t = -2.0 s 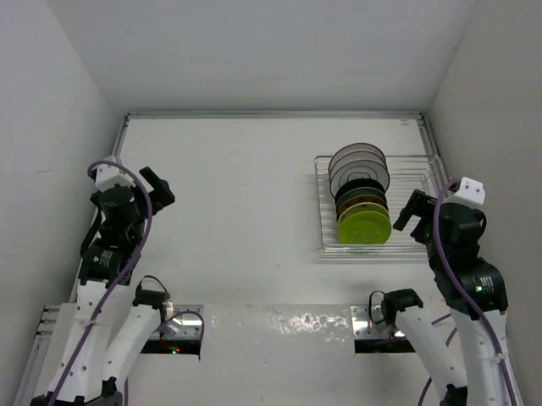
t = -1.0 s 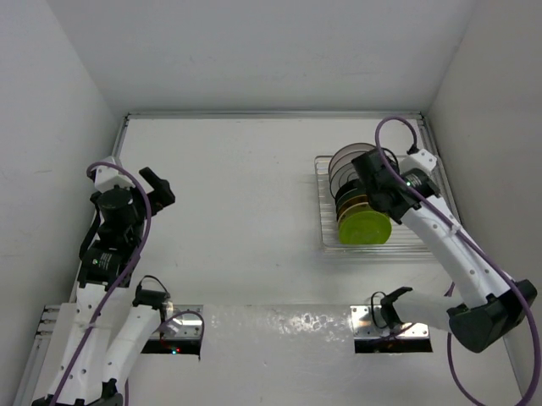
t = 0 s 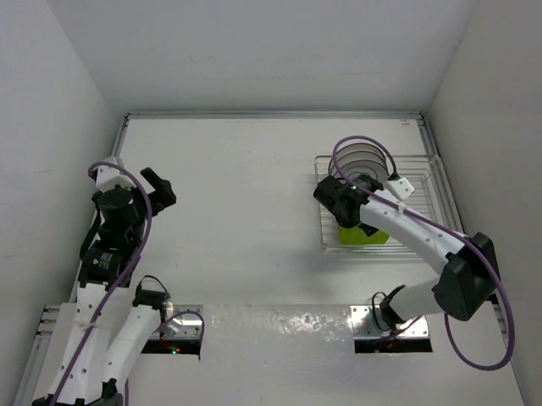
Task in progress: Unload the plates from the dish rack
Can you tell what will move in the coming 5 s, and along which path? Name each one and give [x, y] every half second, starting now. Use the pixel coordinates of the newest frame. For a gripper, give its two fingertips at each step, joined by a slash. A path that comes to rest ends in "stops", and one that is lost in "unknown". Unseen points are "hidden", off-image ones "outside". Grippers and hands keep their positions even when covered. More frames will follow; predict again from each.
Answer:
lime green plate: [364, 228] [364, 228] [361, 218] [358, 205] [354, 192] [289, 151] [264, 180] [263, 182] [264, 183] hidden [263, 183]
robot's left gripper: [136, 195]/[166, 181] [137, 195]/[167, 181] [138, 195]/[168, 181] [138, 195]/[168, 181] [138, 194]/[168, 181] [138, 194]/[168, 181] [136, 195]/[166, 181] [134, 195]/[164, 181] [137, 195]/[167, 181] [282, 188]/[308, 200] [342, 199]/[351, 209]
robot's right gripper: [368, 206]/[378, 220] [368, 211]/[374, 220] [371, 217]/[371, 217] [369, 209]/[369, 209] [362, 175]/[362, 175] [273, 137]/[273, 137] [254, 184]/[254, 184] [242, 191]/[258, 170] [297, 151]/[331, 146] [407, 181]/[445, 196] [446, 191]/[486, 209]

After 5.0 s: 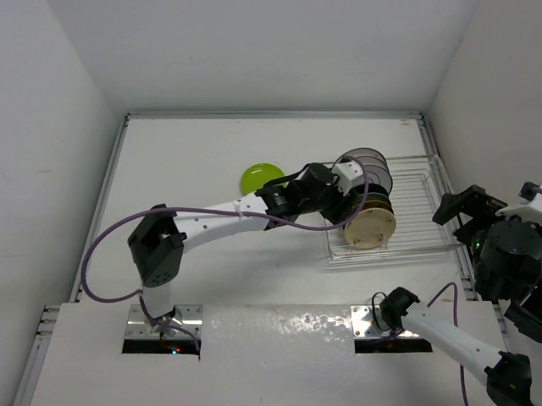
cream floral plate: [370, 228] [370, 228] [370, 228] [370, 227] [372, 209] [348, 161] [260, 157] [253, 165] [263, 182] stops
robot's left gripper: [342, 199]/[351, 209] [363, 204]/[367, 211] [364, 211]/[366, 214] [364, 213]/[364, 213] [368, 195]/[368, 195] [319, 144]/[319, 144] [224, 152]/[224, 152] [239, 165]/[239, 165] [240, 177]/[255, 171] [233, 178]/[260, 172] [206, 188]/[238, 184]
robot's right gripper: [446, 191]/[486, 209] [443, 195]/[484, 211] [437, 196]/[479, 211] [434, 196]/[476, 210] [434, 196]/[476, 210] [419, 194]/[459, 206] [374, 197]/[411, 201] [370, 197]/[407, 201] [355, 195]/[391, 196] [359, 190]/[388, 194] [373, 197]/[386, 206]

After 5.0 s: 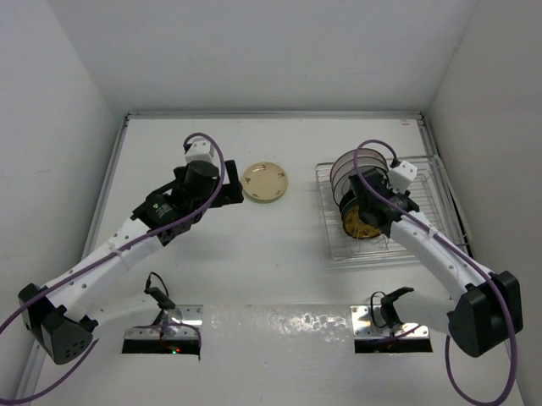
yellow patterned plate: [368, 220] [368, 220] [367, 220] [369, 217] [369, 207] [330, 175] [278, 152] [275, 173] [273, 177] [265, 179] [265, 179]
robot's left gripper: [206, 188]/[238, 184] [210, 195]/[241, 194] [214, 196]/[245, 195] [217, 194]/[248, 194] [225, 190]/[254, 191] [203, 183]/[234, 177] [171, 190]/[204, 181] [153, 198]/[187, 187] [156, 202]/[189, 192] [158, 201]/[191, 192] [235, 199]/[264, 202]
robot's right gripper: [373, 197]/[386, 206] [377, 197]/[384, 204] [384, 202]/[385, 204] [387, 207]/[387, 207] [387, 193]/[387, 193] [366, 143]/[366, 143] [265, 132]/[265, 132] [260, 160]/[260, 160] [257, 169]/[259, 168] [237, 164]/[257, 159] [328, 146]/[363, 146]

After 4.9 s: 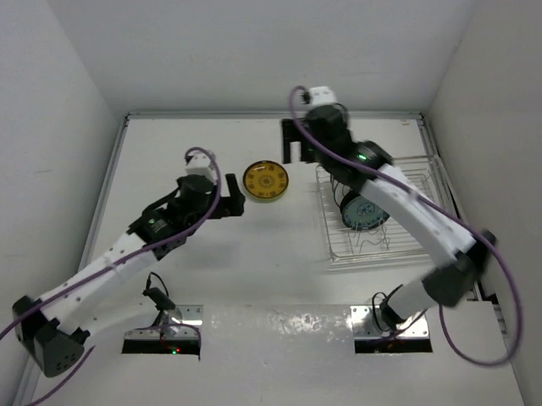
blue patterned plate: [367, 211] [367, 211] [367, 211] [367, 212] [368, 212] [369, 203] [358, 167] [247, 118] [256, 166] [265, 178] [266, 178]
robot's left gripper: [212, 197]/[243, 196] [324, 185]/[336, 194] [359, 193]/[365, 201] [359, 199]/[361, 202] [360, 199]/[360, 200] [361, 191]/[361, 192] [342, 141]/[342, 141] [226, 122]/[226, 122] [239, 165]/[240, 165] [237, 169]/[262, 162] [328, 169]/[344, 186]
robot's right gripper: [288, 145]/[321, 141] [413, 184]/[454, 195] [421, 202]/[463, 211] [420, 206]/[461, 214] [415, 207]/[456, 214] [416, 207]/[457, 215] [418, 206]/[458, 214] [396, 202]/[435, 207] [389, 202]/[427, 207] [383, 203]/[421, 207] [396, 199]/[435, 206]

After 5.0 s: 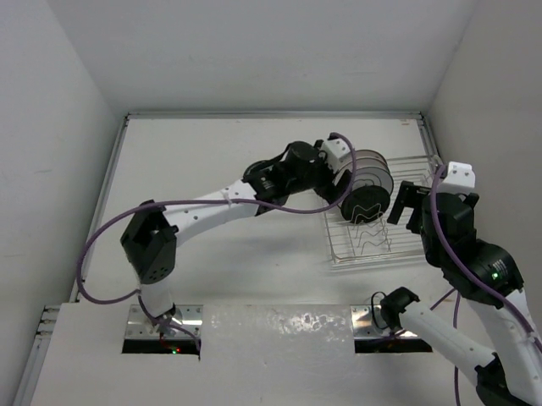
black plate: [365, 205] [365, 205] [366, 205] [365, 205] [364, 202] [366, 188] [347, 118] [320, 132] [293, 155] [265, 178] [266, 178]
robot's left gripper: [333, 167]/[348, 184] [356, 180]/[363, 192] [360, 191]/[363, 195] [360, 190]/[360, 190] [360, 186]/[360, 186] [362, 172]/[362, 172] [327, 104]/[327, 104] [222, 121]/[222, 121] [240, 157]/[240, 156] [242, 165]/[255, 160] [240, 167]/[266, 165]
robot's right gripper: [397, 198]/[436, 205] [401, 200]/[441, 207] [401, 201]/[441, 207] [399, 201]/[439, 206] [399, 201]/[439, 206] [397, 199]/[437, 205] [398, 195]/[438, 202] [384, 198]/[422, 202] [381, 199]/[418, 203] [377, 199]/[414, 202] [373, 200]/[410, 202]

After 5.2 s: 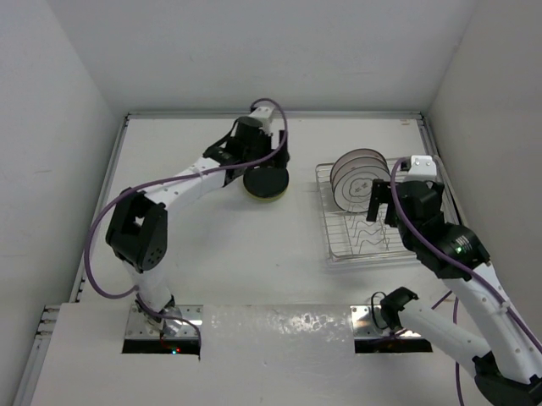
white plate with dark rings: [362, 189] [362, 189] [362, 189] [362, 189] [362, 189] [362, 189] [362, 189] [362, 189] [359, 170] [355, 146] [352, 128]
robot's left gripper: [262, 152]/[288, 156] [344, 143]/[351, 154] [359, 175]/[364, 184] [360, 178]/[360, 179] [363, 178]/[363, 178] [357, 166]/[364, 179] [360, 156]/[366, 168] [358, 172]/[361, 178] [361, 175]/[361, 175] [360, 164]/[360, 164] [297, 108]/[297, 108]
robot's right gripper: [374, 199]/[411, 201] [383, 201]/[421, 203] [386, 202]/[425, 205] [387, 203]/[425, 205] [387, 202]/[425, 204] [387, 202]/[426, 204] [386, 202]/[425, 204] [386, 202]/[425, 203] [386, 202]/[424, 203] [387, 201]/[426, 203] [371, 199]/[408, 199]

